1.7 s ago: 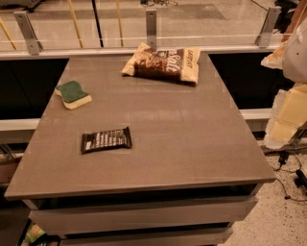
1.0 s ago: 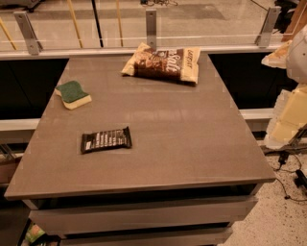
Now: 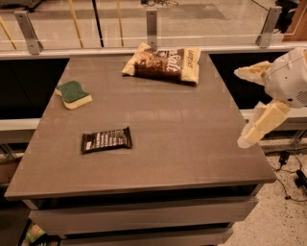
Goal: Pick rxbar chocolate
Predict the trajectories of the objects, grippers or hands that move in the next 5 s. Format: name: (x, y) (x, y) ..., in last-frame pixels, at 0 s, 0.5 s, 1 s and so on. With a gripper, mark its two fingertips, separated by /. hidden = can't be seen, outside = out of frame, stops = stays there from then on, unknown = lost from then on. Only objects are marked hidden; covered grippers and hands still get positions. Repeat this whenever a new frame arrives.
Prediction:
robot gripper: (235, 72)/(241, 145) (220, 81)/(227, 148) (209, 86)/(216, 150) (199, 89)/(207, 151) (192, 88)/(198, 148) (184, 86)/(187, 145) (172, 87)/(171, 146) (161, 89)/(157, 148) (150, 94)/(148, 152) (139, 100)/(137, 158) (128, 105)/(127, 164)

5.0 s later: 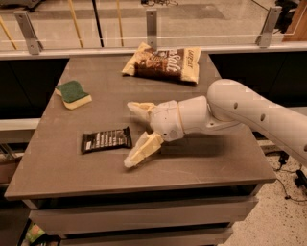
black rxbar chocolate bar: (106, 140) (106, 140) (106, 140) (106, 140) (106, 140) (106, 140) (105, 139) (104, 138) (106, 133) (110, 125) (116, 115)
robot gripper: (128, 105)/(127, 164) (123, 105)/(122, 163) (118, 106)/(118, 162) (114, 113)/(113, 158) (110, 119)/(109, 154) (107, 126)/(106, 151) (105, 127)/(105, 147) (104, 126)/(104, 145) (106, 121)/(106, 140) (109, 113)/(111, 133) (114, 102)/(117, 123)

